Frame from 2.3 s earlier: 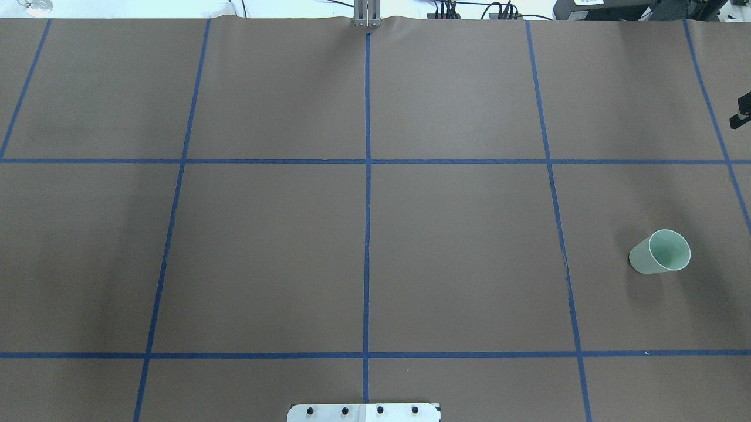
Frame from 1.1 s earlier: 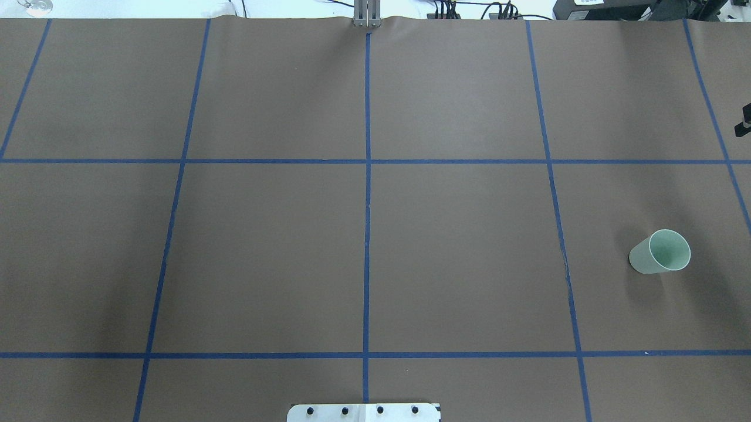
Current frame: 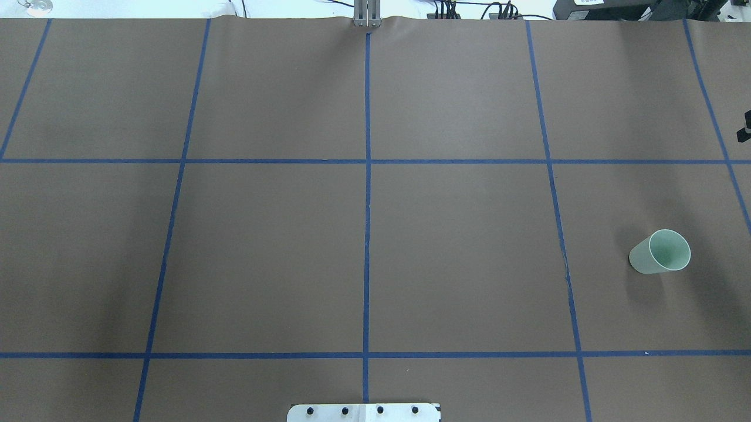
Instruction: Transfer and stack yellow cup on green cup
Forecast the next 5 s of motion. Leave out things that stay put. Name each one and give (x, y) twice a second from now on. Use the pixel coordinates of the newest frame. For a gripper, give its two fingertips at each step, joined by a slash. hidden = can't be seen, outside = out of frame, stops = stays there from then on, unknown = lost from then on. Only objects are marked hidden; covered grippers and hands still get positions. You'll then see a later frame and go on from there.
robot's right gripper: (742, 138)/outside (741, 138)/outside (741, 140)/outside (740, 141)/outside (736, 141)/outside (711, 152)/outside (695, 160)/(740, 161) (681, 168)/(724, 168) (675, 170)/(718, 168) stops

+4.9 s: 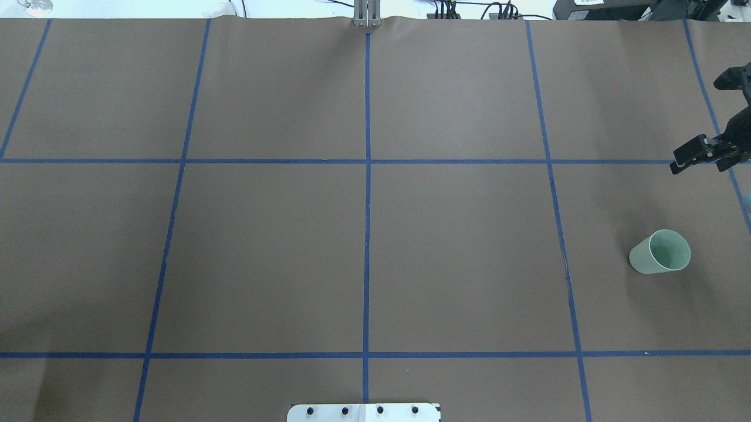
robot's left gripper: outside outside outside outside outside outside outside outside outside outside/(12, 91) (149, 77)/(180, 71)
robot's right gripper: (675, 170)/(718, 167) (674, 168)/(717, 165) (673, 167)/(716, 164) (673, 167)/(716, 164) (673, 168)/(717, 164) (674, 169)/(717, 165) (674, 170)/(718, 167) (674, 169)/(717, 166) (669, 165)/(713, 163) (640, 151)/(683, 149) (573, 122)/(616, 124)

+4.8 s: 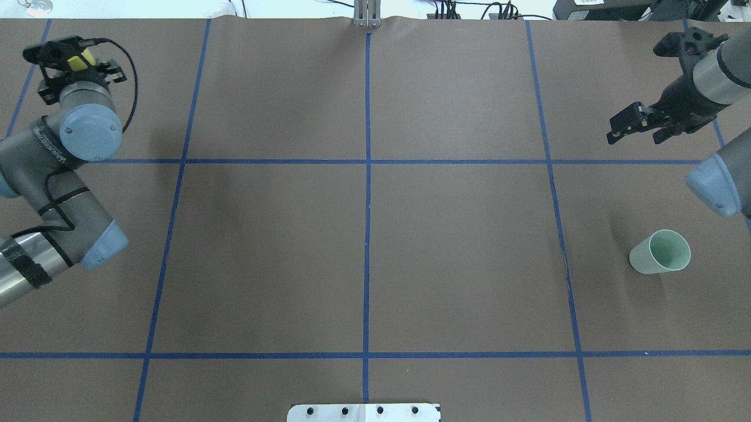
yellow cup: (81, 61) (173, 80) (264, 99) (356, 118) (366, 134) (377, 149) (385, 161) (384, 162) (384, 164) stops
robot's left gripper: (71, 74)/(104, 64) (230, 94)/(259, 94) (318, 108)/(344, 120) (357, 120)/(382, 133) (368, 125)/(393, 141) (381, 147)/(405, 167) (382, 156)/(406, 179) (382, 157)/(406, 180) (380, 155)/(404, 178) (381, 154)/(405, 177) (382, 160)/(406, 183)
robot's right gripper: (610, 139)/(653, 139) (537, 104)/(580, 108) (494, 87)/(538, 93) (441, 93)/(485, 104) (408, 115)/(452, 125) (397, 122)/(441, 132) (396, 138)/(439, 147) (393, 157)/(435, 164) (402, 167)/(434, 172) (398, 172)/(427, 176) (398, 171)/(424, 175)

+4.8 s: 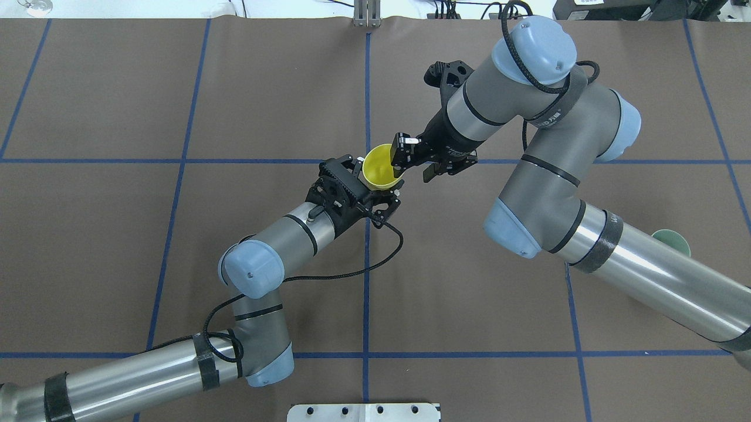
yellow cup: (381, 168) (385, 171) (387, 171) (390, 173) (391, 173) (461, 166) (538, 159) (609, 160) (650, 199) (691, 237) (684, 241)
robot's left gripper: (381, 156)/(405, 179) (382, 161)/(406, 184) (385, 160)/(409, 183) (387, 163)/(411, 186) (389, 160)/(420, 190) (382, 156)/(416, 188) (382, 155)/(417, 186) (377, 147)/(414, 175) (329, 110)/(368, 127) (301, 92)/(339, 98) (296, 91)/(334, 96)
robot's right gripper: (397, 172)/(424, 176) (401, 170)/(421, 173) (400, 169)/(420, 172) (408, 170)/(411, 171) (408, 170)/(410, 170) (438, 159)/(440, 159) (517, 137)/(519, 138) (645, 168)/(646, 169) (707, 219)/(709, 220) (719, 236)/(721, 236) (719, 238)/(720, 238)

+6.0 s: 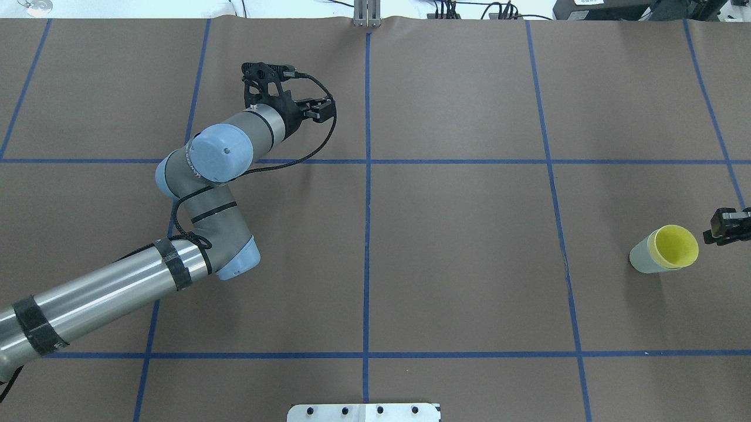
robot's left gripper: (296, 94)/(334, 98) (260, 84)/(296, 86) (137, 57)/(175, 54) outside/(34, 85) outside outside outside outside outside outside outside
robot's right gripper: (706, 238)/(716, 239) (693, 204)/(738, 210) (711, 137)/outside (727, 119)/outside (741, 113)/outside (747, 121)/outside outside outside outside outside outside

